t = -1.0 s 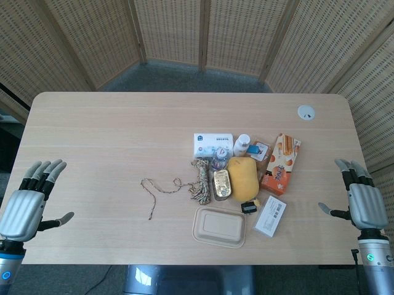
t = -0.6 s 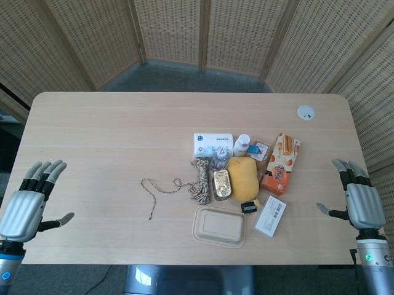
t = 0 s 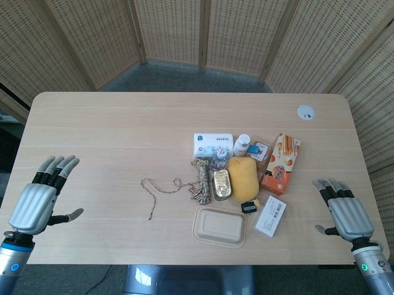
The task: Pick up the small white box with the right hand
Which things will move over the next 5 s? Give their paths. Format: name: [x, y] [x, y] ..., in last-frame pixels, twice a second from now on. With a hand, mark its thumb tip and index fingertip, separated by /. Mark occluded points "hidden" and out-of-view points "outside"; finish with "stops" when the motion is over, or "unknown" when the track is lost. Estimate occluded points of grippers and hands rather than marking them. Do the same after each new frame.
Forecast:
small white box: [270, 216] [270, 216] [270, 216] [270, 216] [272, 215] [279, 215] [284, 214] [284, 214] [284, 214] [285, 213] [282, 210]
left hand: [83, 210]/[78, 159] [88, 206]/[86, 155] [86, 205]/[84, 155] [86, 205]/[83, 155] [88, 206]/[84, 155] [90, 206]/[88, 155] [93, 205]/[92, 155] [92, 203]/[92, 154] [90, 203]/[88, 154] stops
right hand: [316, 226]/[313, 181] [302, 226]/[291, 199] [291, 229]/[275, 205] [276, 230]/[260, 209] [279, 228]/[264, 207] [295, 229]/[280, 203] [299, 232]/[291, 201] [280, 235]/[283, 197] [281, 227]/[290, 193] [286, 227]/[295, 193] [288, 222]/[292, 189]

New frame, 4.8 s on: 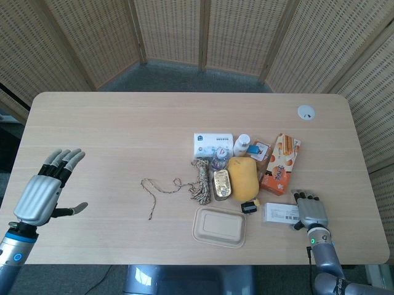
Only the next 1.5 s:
small white box: [284, 213] [281, 206] [282, 184] [285, 158]
right hand: [289, 226]/[292, 191] [286, 218]/[292, 188] [288, 197]/[296, 166] [291, 173]/[298, 140]

